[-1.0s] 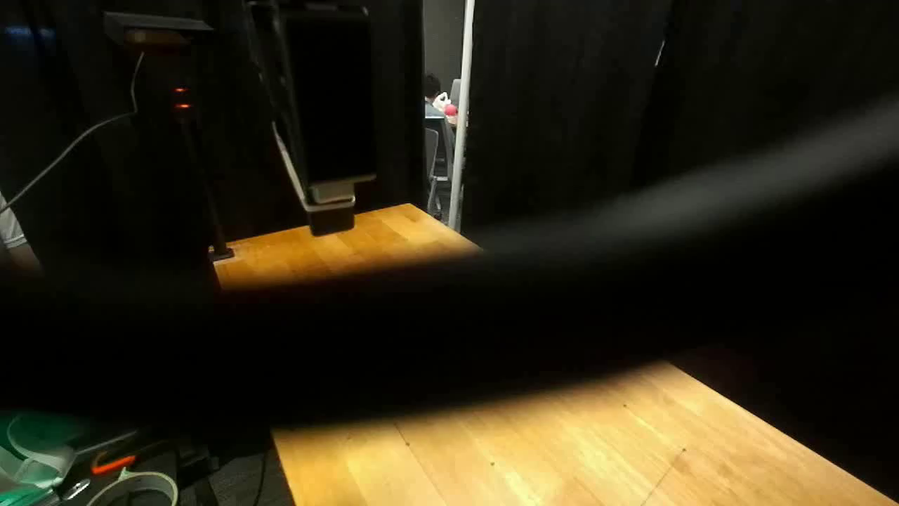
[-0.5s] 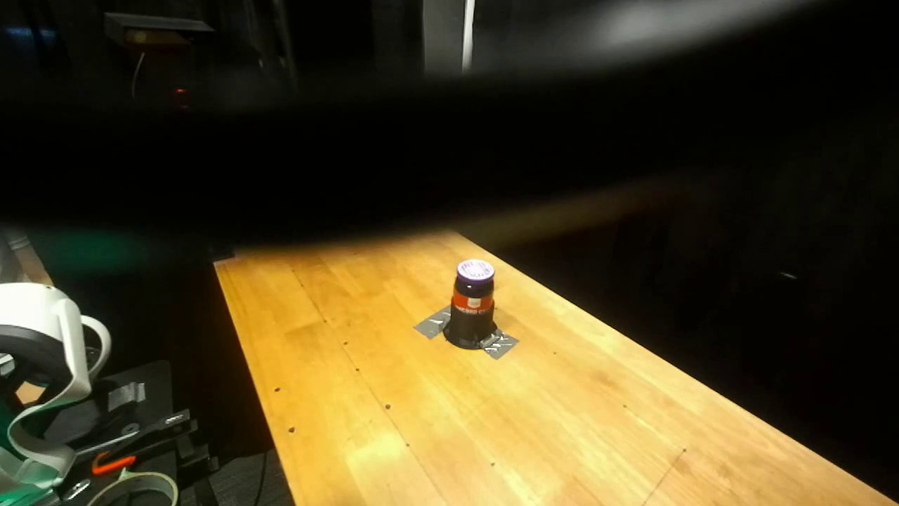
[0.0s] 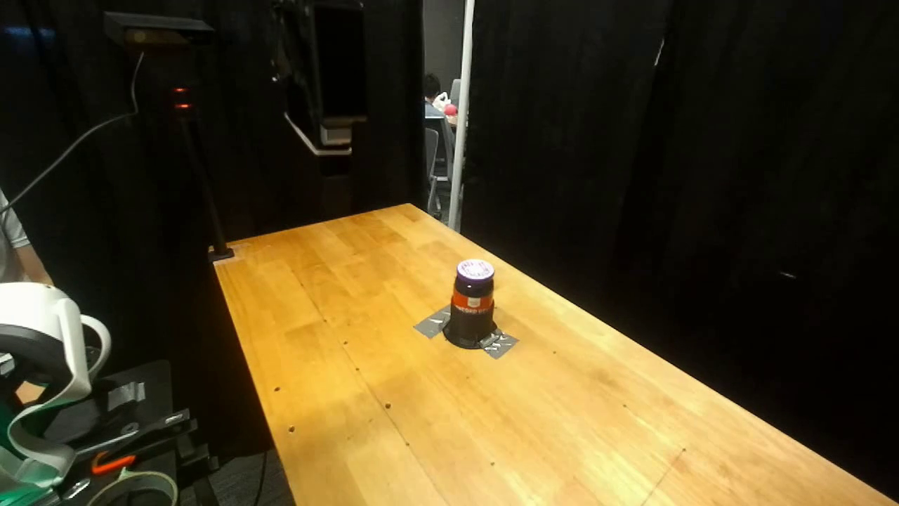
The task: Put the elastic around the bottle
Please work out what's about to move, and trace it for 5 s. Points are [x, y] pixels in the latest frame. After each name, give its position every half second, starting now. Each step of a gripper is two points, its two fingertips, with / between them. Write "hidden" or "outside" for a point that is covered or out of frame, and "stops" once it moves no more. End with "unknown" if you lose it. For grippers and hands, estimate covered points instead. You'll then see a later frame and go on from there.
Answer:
thin beige elastic band: [317, 138] [358, 147] [400, 172] [442, 202] [470, 237] [479, 257] [486, 271] [487, 279] [485, 282] stops
gripper: [335, 178]/[306, 137] [373, 167]/[343, 148] [420, 191]/[391, 180] [462, 216]/[436, 205] [490, 252]/[463, 237] [491, 276]/[466, 257] [500, 286]/[474, 266] [502, 293]/[476, 273] [500, 296]/[475, 275] stops

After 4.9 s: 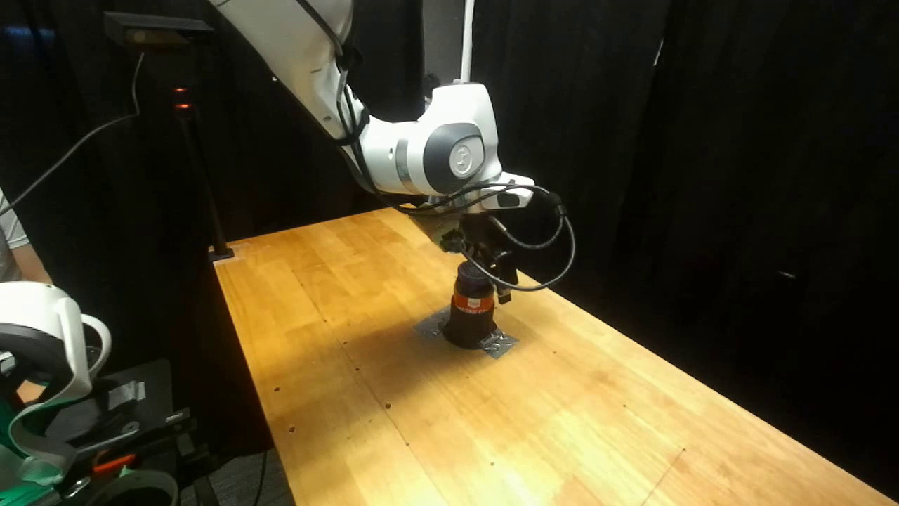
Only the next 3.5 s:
thin beige elastic band: [489, 287] [477, 287] [462, 290] [461, 292] [467, 292] stops
gripper: [505, 301]/[481, 279] [490, 302]/[467, 279] [468, 307]/[444, 283] [452, 308]/[438, 293] [445, 290]/[444, 289] [450, 288]/[450, 288] [440, 283]/[440, 282] [438, 269]/[437, 269]

